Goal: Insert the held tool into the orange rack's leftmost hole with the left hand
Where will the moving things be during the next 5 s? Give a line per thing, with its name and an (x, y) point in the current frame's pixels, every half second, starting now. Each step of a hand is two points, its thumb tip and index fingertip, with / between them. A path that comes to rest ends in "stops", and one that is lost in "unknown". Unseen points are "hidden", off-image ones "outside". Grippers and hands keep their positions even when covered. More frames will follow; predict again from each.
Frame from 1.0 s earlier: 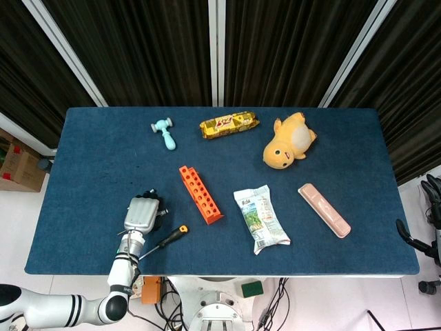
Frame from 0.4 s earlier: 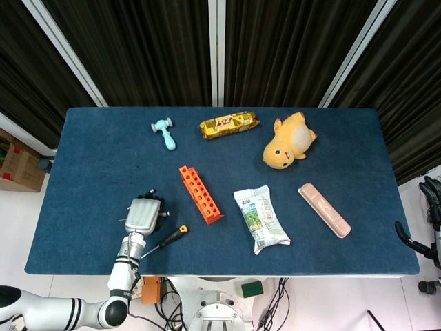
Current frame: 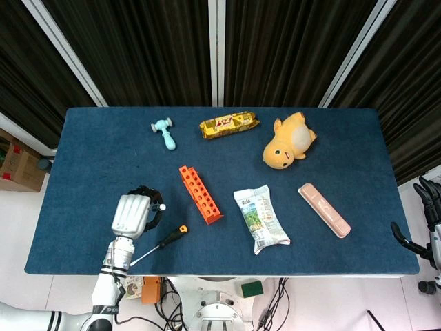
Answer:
small dark screwdriver with silver cap: (158, 208) (158, 188) (182, 181) (185, 182) (188, 182) (188, 184) (190, 187) (193, 190) stops
left robot hand: (160, 211)/(159, 203) (154, 191)/(152, 183) (178, 183)/(179, 175) (183, 184)/(183, 175) (186, 184)/(185, 175) (186, 186)/(186, 177) (189, 188)/(187, 179) (192, 191)/(191, 182) (193, 191)/(192, 181) (193, 190)/(192, 181) (195, 196)/(194, 167)

